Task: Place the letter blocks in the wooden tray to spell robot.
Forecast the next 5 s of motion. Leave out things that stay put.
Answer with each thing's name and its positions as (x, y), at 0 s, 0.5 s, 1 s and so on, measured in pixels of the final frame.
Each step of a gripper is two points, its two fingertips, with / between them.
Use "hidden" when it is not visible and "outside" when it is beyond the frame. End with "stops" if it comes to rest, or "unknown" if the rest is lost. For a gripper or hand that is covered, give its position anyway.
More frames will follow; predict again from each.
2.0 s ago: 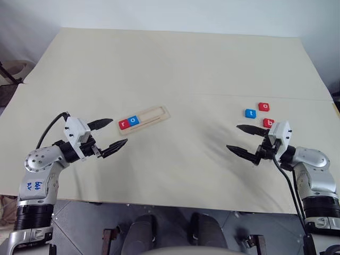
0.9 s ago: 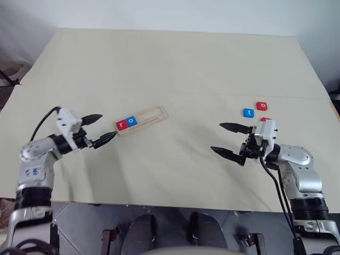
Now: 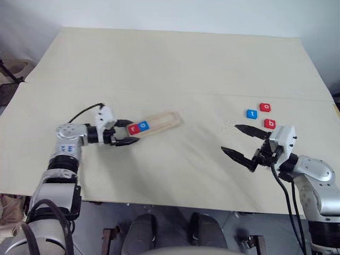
wooden tray: (154, 125) (195, 139) (195, 142) stops
red letter r block: (133, 129) (174, 136) (174, 139) stops
blue letter o block: (143, 126) (185, 136) (185, 139) stops
red letter b block: (270, 124) (267, 123) (267, 122) (266, 122) (264, 121) (265, 121) (265, 121) (266, 121) (265, 126) (253, 146) (252, 146)
red letter o block: (265, 107) (262, 106) (262, 106) (261, 106) stops
blue letter t block: (252, 114) (249, 113) (249, 113) stops
left gripper: (134, 123)/(140, 139) (176, 129)/(177, 147) (167, 117)/(169, 138) (135, 125)/(140, 147) (132, 127)/(141, 149) (135, 127)/(145, 149) (138, 126)/(148, 149) (142, 125)/(151, 149) (141, 123)/(151, 146) (145, 124)/(153, 148) (146, 127)/(153, 151)
right gripper: (234, 125)/(221, 147) (274, 154)/(253, 169) (280, 154)/(258, 167) (296, 155)/(271, 162) (285, 129)/(262, 135) (268, 112)/(248, 115) (270, 113)/(251, 114) (273, 120)/(256, 120) (271, 125)/(259, 125) (259, 145)/(248, 145) (257, 137)/(238, 144)

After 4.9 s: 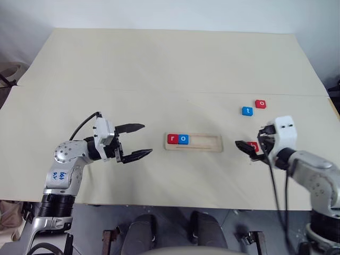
wooden tray: (193, 142) (192, 142) (193, 142) (192, 142) (190, 142) (190, 137) stops
red letter r block: (173, 139) (172, 139) (173, 139) (171, 139) (169, 139) (169, 134) stops
blue letter o block: (183, 139) (182, 139) (183, 139) (182, 139) (180, 139) (180, 134) stops
red letter b block: (252, 147) (250, 146) (251, 144) (206, 134) (192, 141) (190, 135) stops
left gripper: (145, 126)/(153, 150) (149, 131)/(153, 157) (152, 132)/(156, 159) (147, 132)/(152, 158) stops
right gripper: (258, 137)/(235, 141) (252, 136)/(247, 156) (249, 138)/(246, 149) (203, 129)/(203, 140) (189, 136)/(190, 147) (185, 130)/(188, 149) (188, 134)/(189, 144) (190, 138)/(189, 140) (187, 134)/(186, 136) (183, 125)/(183, 127) (182, 124)/(182, 126)

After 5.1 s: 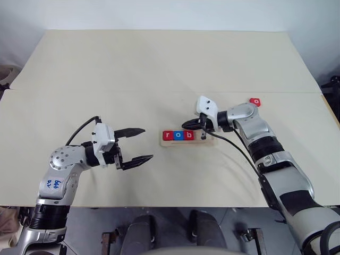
wooden tray: (189, 138) (190, 140) (191, 143) (193, 144) (190, 143) (193, 144) (191, 143) stops
blue letter o block: (178, 135) (179, 138) (181, 140) (184, 141) (180, 140) (183, 141) (181, 140) stops
red letter b block: (189, 135) (190, 138) (191, 141) (194, 142) (190, 141) (193, 142) (191, 141) stops
red letter o block: (255, 102) (255, 102) (256, 103) (261, 105) (255, 103) (260, 104) (257, 103) (254, 101) (254, 101) (261, 120) (245, 142)
left gripper: (146, 130)/(154, 156) (145, 130)/(154, 155) (145, 130)/(154, 155) (145, 129)/(153, 151) (152, 123)/(159, 146) (152, 124)/(159, 147) (151, 124)/(159, 147) (152, 123)/(160, 146) (151, 122)/(160, 146) (153, 125)/(160, 149) (154, 127)/(160, 152)
right gripper: (182, 125)/(182, 126) (186, 124)/(186, 126) (192, 122)/(192, 124) (278, 133)/(256, 148) (299, 144)/(272, 151) (270, 101)/(250, 104) (267, 101)/(249, 102) (260, 101)/(246, 101) (260, 100)/(246, 100) (268, 120)/(256, 120) (253, 140)/(240, 142)

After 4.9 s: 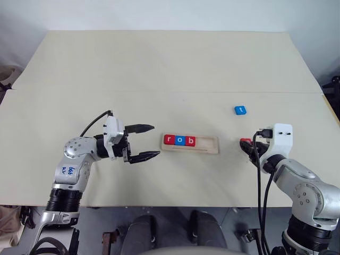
red letter o block: (245, 142) (244, 142) (245, 143) (225, 139) (206, 136) (205, 139) (205, 143) stops
right gripper: (252, 142)/(240, 142) (256, 131)/(239, 145) (245, 131)/(240, 150) (223, 131)/(220, 146) (202, 130)/(200, 141) (204, 130)/(202, 144) (206, 128)/(204, 148) (210, 142)/(209, 147) (206, 146)/(205, 148) (226, 146)/(222, 150) (273, 143)/(253, 155)

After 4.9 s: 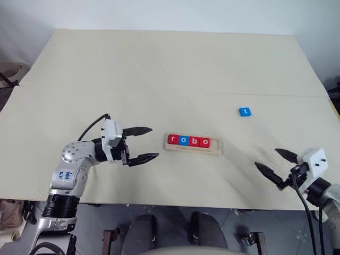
blue letter t block: (245, 112) (244, 112) (243, 111) (245, 128) (241, 144) (240, 150) (235, 149) (222, 135) (214, 142) stops
right gripper: (275, 149)/(254, 163) (265, 117)/(245, 125) (253, 110)/(239, 113) (251, 125)/(239, 129) (252, 136)/(234, 144) (245, 137)/(236, 153) (238, 139)/(237, 154) (225, 131)/(224, 142) (217, 137)/(217, 148) (218, 132)/(218, 150) (212, 138)/(212, 144)

